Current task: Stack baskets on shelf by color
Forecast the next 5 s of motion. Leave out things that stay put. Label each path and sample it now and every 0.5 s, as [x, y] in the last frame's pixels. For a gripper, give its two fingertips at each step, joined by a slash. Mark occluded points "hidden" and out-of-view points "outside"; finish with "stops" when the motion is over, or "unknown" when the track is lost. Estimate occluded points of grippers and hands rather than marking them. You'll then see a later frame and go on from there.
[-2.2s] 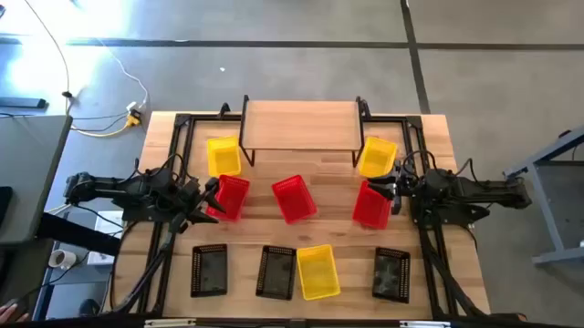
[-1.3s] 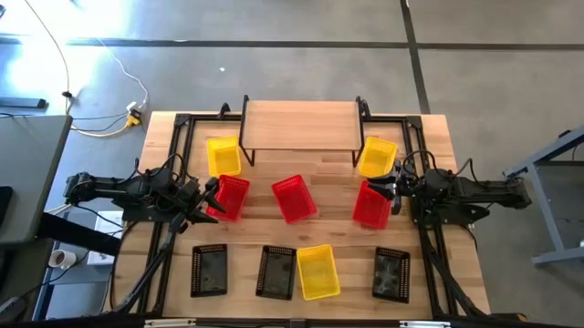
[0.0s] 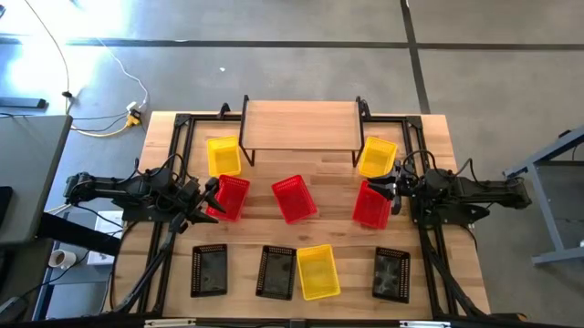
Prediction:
robot's right gripper: [367, 184]/[367, 180] [367, 184]/[367, 180] [368, 182]/[368, 178] [378, 168]/[377, 166] [378, 162]/[378, 161] [349, 192]/[349, 191] [333, 226]/[333, 225] [326, 259]/[324, 253] [325, 285]/[323, 276] [322, 301]/[320, 292] [325, 303]/[323, 294]

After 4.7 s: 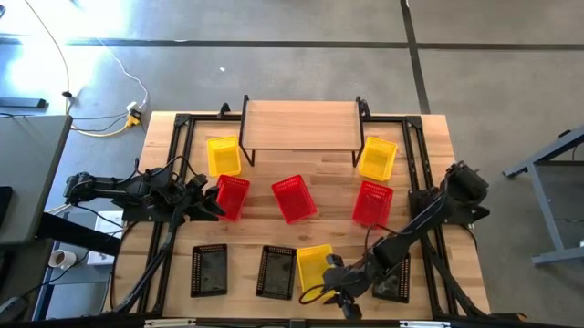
yellow plastic basket: [318, 272] [318, 272] [319, 271] [320, 269] [318, 275] [311, 278] [304, 245] [301, 192] [302, 145] [328, 131] [350, 115]
robot's left gripper: [225, 216]/[219, 221] [225, 216]/[219, 221] [225, 216]/[219, 221] [225, 216]/[219, 221] [225, 216]/[219, 220] [225, 216]/[219, 221] [225, 216]/[219, 221] [225, 216]/[219, 221] [225, 216]/[219, 221] [225, 216]/[219, 220] [230, 205]/[225, 210]
robot's right gripper: [324, 304]/[322, 296] [327, 300]/[325, 291] [327, 299]/[325, 291] [327, 297]/[327, 294] [326, 300]/[326, 300] [313, 300]/[313, 300] [300, 263]/[300, 263] [294, 210]/[294, 210] [302, 169]/[302, 169] [330, 155]/[330, 155] [352, 143]/[352, 143]

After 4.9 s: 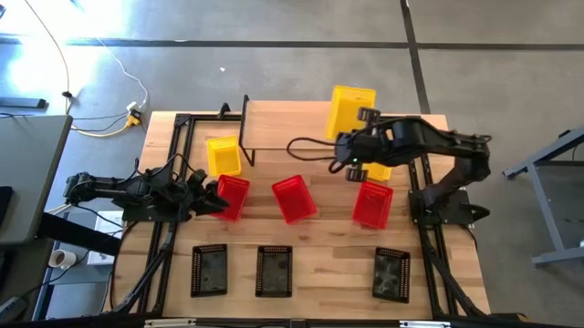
yellow plastic basket: [350, 114] [347, 118] [343, 121] stops
robot's left gripper: [229, 206]/[225, 211] [231, 202]/[227, 207] [232, 198]/[228, 203] [232, 195]/[229, 199] [232, 195]/[229, 199] [232, 195]/[229, 199] [232, 195]/[229, 199] [232, 194]/[230, 198] [232, 194]/[230, 198] [226, 189]/[221, 194] [217, 183]/[214, 192]
robot's right gripper: [348, 141]/[348, 141] [353, 144]/[353, 144] [345, 143]/[345, 143] [344, 145]/[344, 145] [344, 143]/[344, 143] [345, 141]/[345, 141] [345, 143]/[346, 140] [345, 140]/[346, 135] [347, 143]/[348, 139] [348, 139]/[349, 135] [339, 158]/[341, 154]

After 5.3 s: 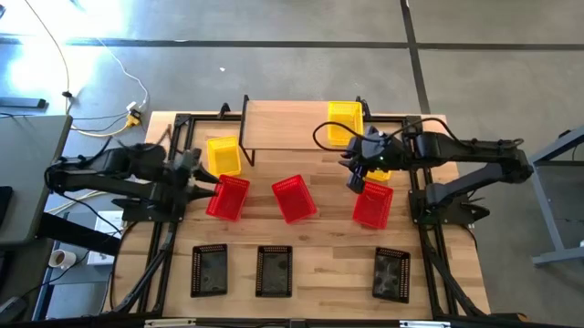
red plastic basket: [228, 198] [228, 198] [228, 198] [228, 198] [231, 199] [234, 200] [243, 171] [253, 134] [262, 107] [266, 121] [264, 109]
robot's left gripper: [223, 185]/[221, 195] [226, 198]/[225, 208] [226, 212]/[223, 222] [226, 213]/[223, 223] [224, 217]/[223, 221] [227, 221]/[227, 221] [245, 203]/[245, 203] [254, 142]/[254, 142] [263, 134]/[263, 134] [264, 144]/[264, 144] [263, 132]/[263, 132]

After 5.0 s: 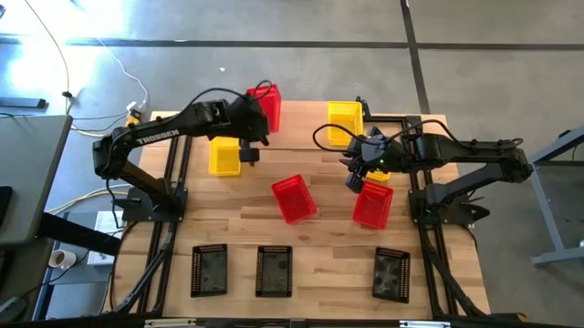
red plastic basket: [264, 109] [264, 113] [264, 117] stops
robot's left gripper: [263, 132]/[263, 132] [265, 139]/[265, 139] [262, 140]/[262, 140] [262, 140]/[262, 140] [262, 139]/[262, 140] [262, 138]/[262, 142] [261, 135]/[262, 144] [259, 129]/[259, 139] [252, 147]/[252, 158] [245, 161]/[243, 172] [245, 171]/[243, 182]
robot's right gripper: [340, 159]/[342, 155] [340, 156]/[343, 152] [340, 156]/[342, 152] [340, 157]/[342, 152] [340, 157]/[342, 152] [340, 157]/[342, 152] [340, 157]/[342, 152] [337, 162]/[340, 158] [329, 190]/[330, 186] [346, 248]/[348, 244] [374, 282]/[375, 277]

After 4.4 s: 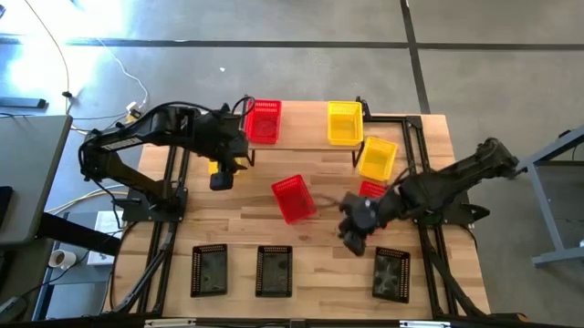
black plastic basket: [391, 275] [391, 275] [391, 275] [391, 276] [391, 278] [386, 282] [354, 280] [312, 249] [298, 194] [298, 131] [304, 123]
robot's left gripper: [247, 158]/[246, 169] [245, 171]/[243, 181] [244, 173]/[244, 183] [244, 173]/[244, 183] [244, 173]/[244, 183] [244, 173]/[244, 183] [244, 163]/[245, 174] [243, 153]/[246, 163] [242, 147]/[245, 157] [240, 140]/[244, 150] [238, 136]/[243, 145]
robot's right gripper: [340, 238]/[341, 234] [370, 277]/[371, 273] [389, 292]/[390, 287] [391, 303]/[392, 291] [391, 308]/[392, 298] [387, 310]/[387, 310] [357, 306]/[357, 306] [319, 271]/[319, 271] [307, 208]/[307, 208] [308, 153]/[308, 153] [311, 136]/[311, 136]

